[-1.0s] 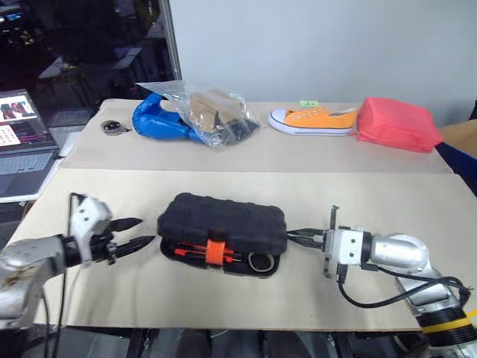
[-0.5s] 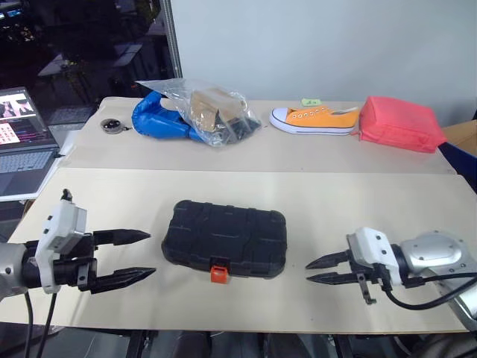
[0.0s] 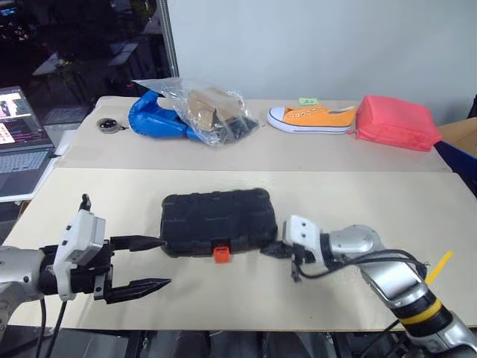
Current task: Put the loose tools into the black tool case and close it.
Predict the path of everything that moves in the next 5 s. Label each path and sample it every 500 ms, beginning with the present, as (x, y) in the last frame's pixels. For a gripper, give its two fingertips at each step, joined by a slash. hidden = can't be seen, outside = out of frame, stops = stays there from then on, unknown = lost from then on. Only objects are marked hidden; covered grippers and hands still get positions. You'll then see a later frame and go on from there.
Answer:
black tool case: (218, 223) (213, 201) (211, 202) (210, 202) (209, 202) (207, 201) (207, 200) stops
left gripper: (167, 242)/(171, 280) (189, 218)/(199, 247) (195, 220)/(202, 250) (196, 219)/(203, 249) (196, 218)/(203, 248) (196, 218)/(203, 247) (197, 217)/(204, 246) stops
right gripper: (261, 248)/(259, 252) (265, 205)/(258, 213) (247, 214)/(230, 232) (237, 220)/(225, 231) (235, 218)/(224, 227) (234, 214)/(220, 227) (231, 218)/(224, 226) (228, 222)/(227, 225) (228, 217)/(226, 220) (223, 210)/(222, 213) (226, 217)/(225, 220)

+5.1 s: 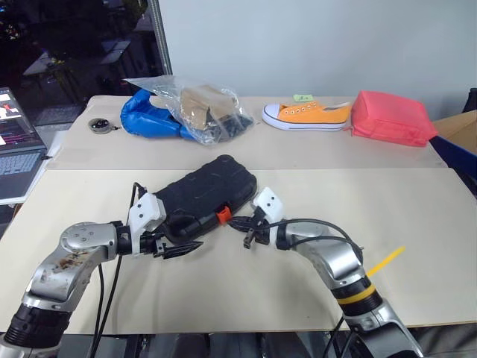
right gripper: (227, 219)/(226, 222) (227, 213)/(225, 216) (220, 202)/(219, 205) (218, 199)/(218, 202) (216, 204)/(216, 207) (219, 209)/(218, 212) (221, 213)/(220, 216) (219, 209)/(218, 212) (216, 204)/(215, 206) (216, 203)/(215, 206) (220, 205)/(219, 208)

